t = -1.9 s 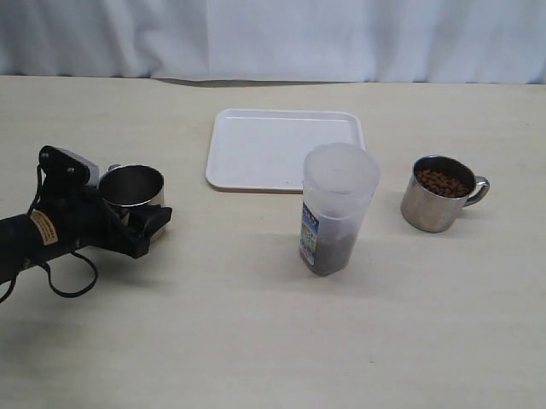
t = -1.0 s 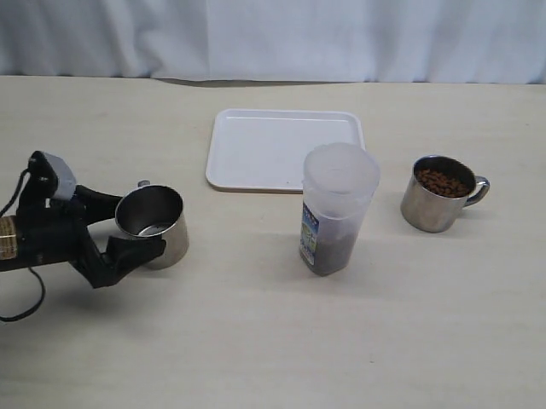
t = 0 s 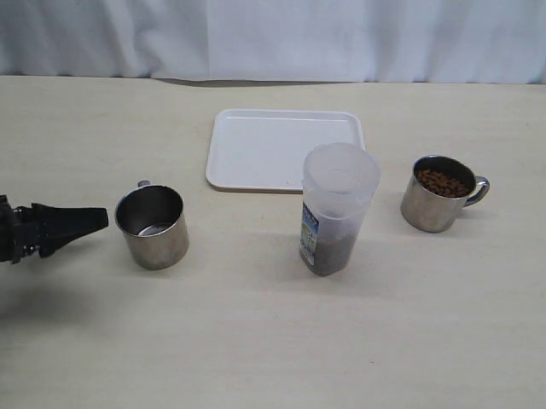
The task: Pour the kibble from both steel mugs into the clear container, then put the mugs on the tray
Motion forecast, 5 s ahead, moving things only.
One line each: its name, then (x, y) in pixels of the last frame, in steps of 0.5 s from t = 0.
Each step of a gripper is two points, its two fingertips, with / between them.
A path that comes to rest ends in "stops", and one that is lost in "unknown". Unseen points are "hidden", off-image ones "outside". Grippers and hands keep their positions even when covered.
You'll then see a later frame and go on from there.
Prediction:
robot's left gripper: (88, 216)/(104, 218) (35, 112)/(53, 99) outside outside outside (16, 187)/(16, 188) outside outside outside outside outside

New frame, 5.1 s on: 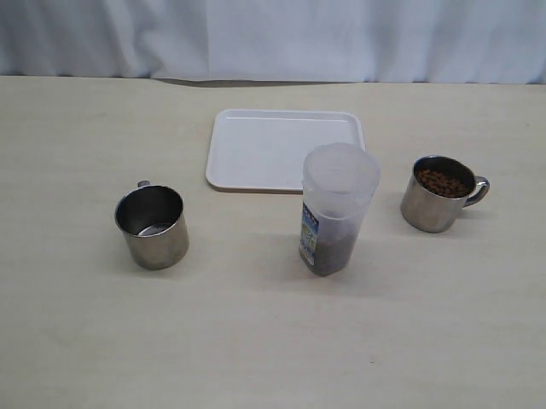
robot's right gripper: outside outside outside outside outside outside outside outside (485, 281)/(490, 280) (454, 247)/(458, 246) (446, 250)/(450, 249)

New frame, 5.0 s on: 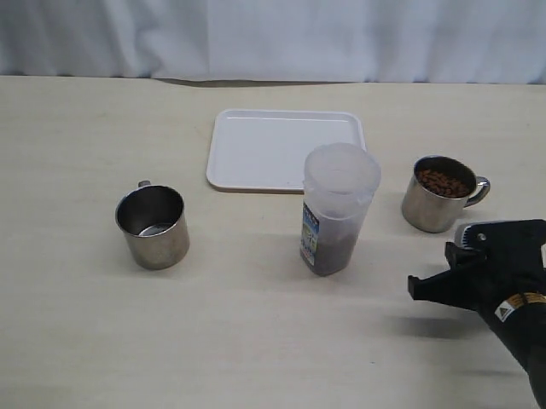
steel mug with kibble: (439, 193) (439, 193) (439, 193) (439, 193) (439, 193) (439, 193) (436, 191) (432, 189) (431, 187) (425, 186) (423, 185)
robot's right gripper: (446, 250)/(450, 249) (435, 241)/(479, 240) (413, 217)/(467, 216) (405, 211)/(457, 208) (404, 213)/(456, 209) (407, 205)/(459, 203) (398, 209)/(448, 209) (396, 194)/(446, 194) (404, 188)/(453, 189) (389, 185)/(438, 183) (389, 176)/(438, 175)

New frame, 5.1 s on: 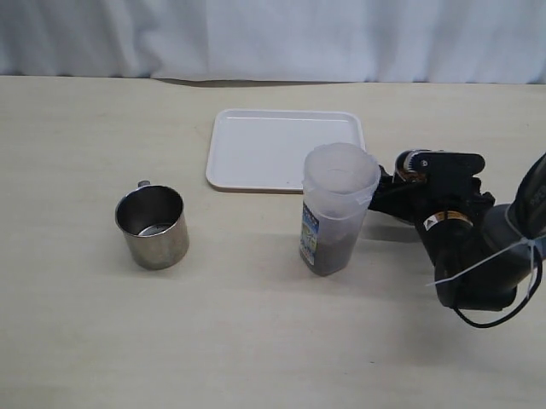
steel mug with kibble: (422, 185) (423, 184) (423, 183) (423, 181) (425, 181) (427, 181) (428, 181) (448, 142) (467, 102) (471, 86) (470, 68)
robot's right gripper: (386, 171)/(434, 170) (386, 177)/(434, 176) (395, 179)/(443, 181) (393, 189)/(441, 190) (391, 187)/(439, 188) (387, 184)/(434, 181) (397, 182)/(439, 181) (419, 154)/(467, 148) (433, 123)/(487, 114) (451, 122)/(502, 87) (462, 106)/(508, 60)

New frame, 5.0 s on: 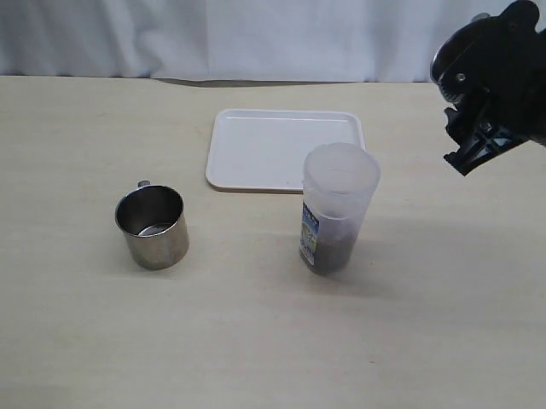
steel mug with kibble: (470, 68) (442, 72) (420, 89) (419, 89) (406, 96) (401, 99) (382, 98) (379, 100) (380, 103) (381, 99) (380, 95)
robot's right gripper: (462, 106)/(508, 60) (434, 111)/(466, 57) (413, 129)/(437, 73) (411, 130)/(436, 74) (401, 137)/(422, 83) (402, 133)/(419, 78) (392, 132)/(403, 77) (390, 118)/(401, 62) (390, 129)/(394, 74) (392, 119)/(393, 64) (392, 112)/(390, 57)

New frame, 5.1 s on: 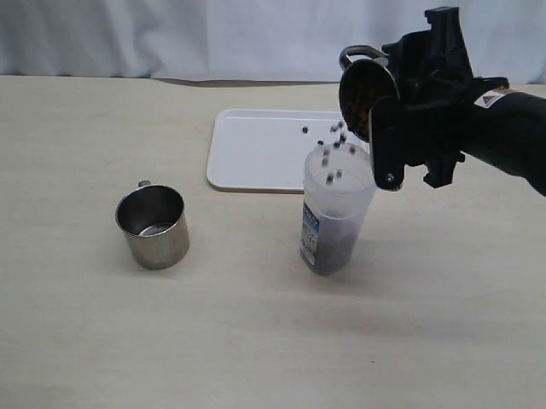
steel mug with kibble: (380, 95) (378, 98) (376, 102) (374, 104) (373, 103) (372, 101) (371, 97) (369, 96) (368, 94) stops
robot's right gripper: (393, 112)/(390, 57) (392, 113)/(390, 59) (391, 120)/(387, 66) (389, 118)/(382, 66) (389, 118)/(381, 65) (388, 116)/(378, 64) (388, 108)/(377, 56) (386, 105)/(373, 54) (386, 100)/(371, 50) (385, 94)/(369, 45) (384, 94)/(368, 45)

